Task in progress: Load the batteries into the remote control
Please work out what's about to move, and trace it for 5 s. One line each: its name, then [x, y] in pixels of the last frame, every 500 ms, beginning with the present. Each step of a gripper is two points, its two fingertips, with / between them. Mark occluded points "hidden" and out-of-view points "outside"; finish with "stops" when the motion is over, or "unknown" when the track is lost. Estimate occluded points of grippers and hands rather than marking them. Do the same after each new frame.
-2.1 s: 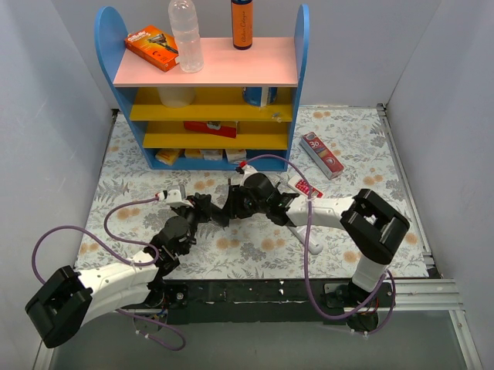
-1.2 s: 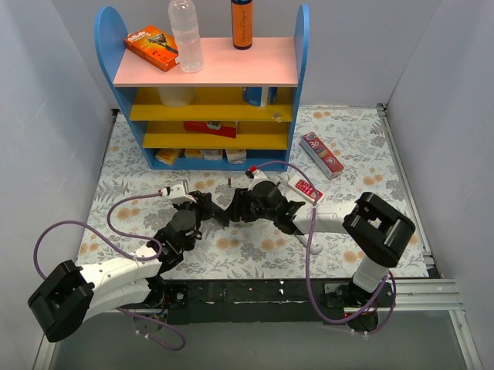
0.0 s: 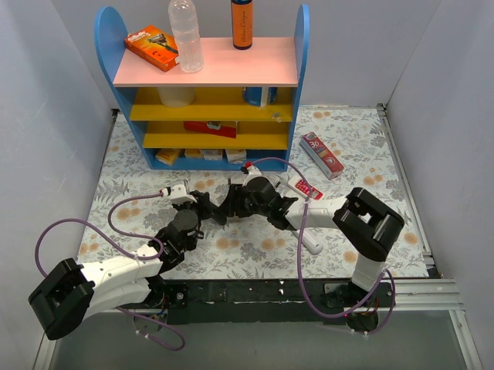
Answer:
black remote control: [208, 207] [206, 206] [206, 206] [208, 207] [207, 207] [207, 207] [208, 207] [216, 206] [221, 207] [220, 204] [217, 194]
black battery cover: [221, 217] [218, 215] [218, 215] [221, 217] [226, 217] [231, 219] [233, 220] [233, 220] hidden hidden hidden
robot's left gripper: [204, 193]/[207, 192] [201, 192]/[204, 191] [201, 192]/[205, 191] [203, 192]/[207, 192] [202, 192]/[206, 191] [201, 192]/[205, 191] [200, 194]/[204, 193] [213, 191]/[216, 190] [216, 189]/[220, 189] [208, 189]/[230, 185] [211, 192]/[229, 189]
robot's right gripper: [218, 209]/[229, 208] [215, 208]/[226, 206] [217, 207]/[227, 205] [222, 207]/[232, 205] [230, 208]/[240, 206] [242, 214]/[253, 212] [244, 214]/[253, 208] [235, 227]/[242, 207] [230, 231]/[234, 212] [229, 225]/[233, 213] [219, 215]/[225, 205]

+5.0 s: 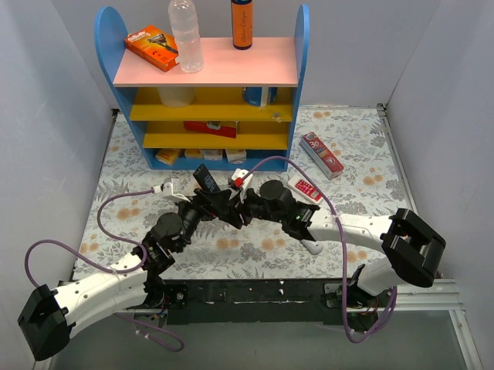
black remote control: [217, 193] [217, 192] [215, 193] [201, 203] [213, 205] [216, 205] [216, 206] [217, 207] [217, 207] [213, 201] [211, 198]
blue and purple battery: hidden hidden hidden hidden [279, 211] [279, 211] [279, 212] [278, 213] [276, 213] [249, 200] [226, 208]
robot's left gripper: [212, 192]/[229, 189] [212, 189]/[224, 186] [218, 190]/[220, 189] [205, 200]/[207, 199] [218, 202]/[219, 202] [222, 202]/[223, 203] [222, 203]/[224, 203] [222, 203]/[224, 204] [222, 203]/[224, 204] [218, 197]/[219, 197] [216, 193]/[217, 193]
robot's right gripper: [219, 215]/[225, 205] [221, 215]/[229, 205] [220, 216]/[227, 207] [247, 212]/[257, 202] [279, 206]/[282, 203] [274, 203]/[275, 202] [275, 208]/[276, 207] [272, 210]/[274, 208] [272, 210]/[272, 209] [244, 191]/[245, 191] [224, 203]/[224, 203]

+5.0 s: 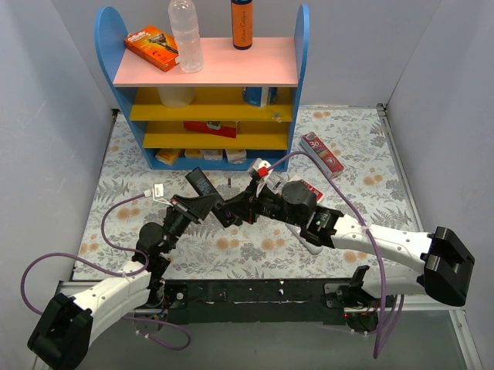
blue and purple battery: [225, 208] [222, 208] [221, 209] [221, 210] [221, 210] [221, 210] [225, 218] [227, 222] hidden hidden hidden
robot's left gripper: [216, 193]/[217, 193] [215, 191]/[216, 191] [215, 191]/[215, 191] [216, 192]/[216, 192] [215, 191]/[216, 191] [216, 191]/[216, 191] [219, 195]/[219, 195] [222, 199]/[222, 199] stops
robot's right gripper: [223, 203]/[224, 203] [222, 204]/[223, 204] [220, 208]/[221, 207] [220, 209]/[221, 207] [219, 210]/[222, 207] [218, 213]/[223, 206] [219, 210]/[225, 193] [224, 225]/[222, 205] [221, 221]/[220, 216] [220, 221]/[220, 219] [217, 220]/[217, 220]

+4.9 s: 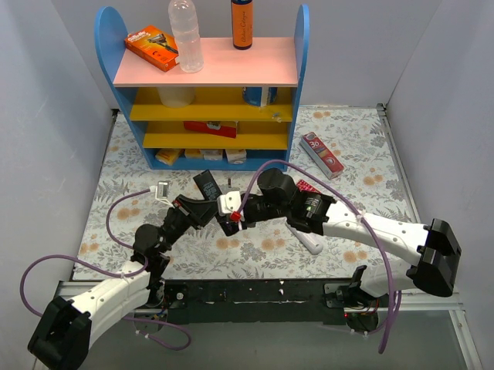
black remote control: [215, 203] [212, 203] [208, 199] [207, 197] [205, 195] [204, 194] stops
robot's left gripper: [223, 199]/[224, 199] [221, 201]/[222, 201] [216, 195]/[217, 196] [214, 193]/[215, 194] [211, 191]/[213, 192] stops
robot's right gripper: [217, 220]/[217, 220] [220, 223]/[220, 223] [224, 229]/[223, 226] [223, 230]/[226, 216] [213, 222]/[220, 206] [208, 214]/[215, 202] [208, 213]/[215, 203] [207, 212]/[213, 204] [208, 219]/[217, 207] [207, 216]/[216, 205] [210, 211]/[213, 207]

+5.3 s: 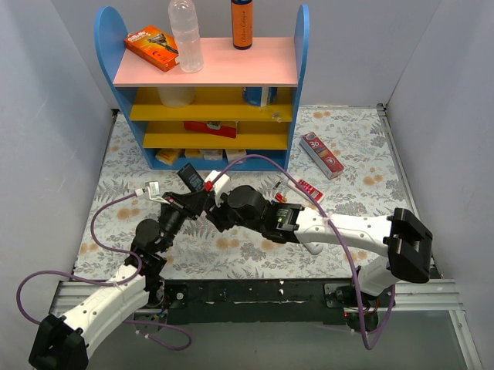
black remote control: [201, 192] [204, 198] [208, 203] [211, 204] [212, 204] [211, 204] stops
robot's left gripper: [208, 189]/[209, 189] [205, 195]/[207, 195] [214, 199]/[215, 199] [218, 201]/[219, 202] [218, 201]/[220, 202] [219, 203]/[220, 203] [215, 200]/[217, 200] stops
robot's right gripper: [207, 215]/[215, 204] [242, 190]/[253, 181] [274, 198]/[280, 194] [272, 202]/[275, 199] [272, 203]/[272, 203] [266, 201]/[266, 201] [261, 225]/[261, 225] [264, 232]/[266, 223] [270, 227]/[273, 218] [270, 219]/[273, 211] [267, 216]/[272, 208]

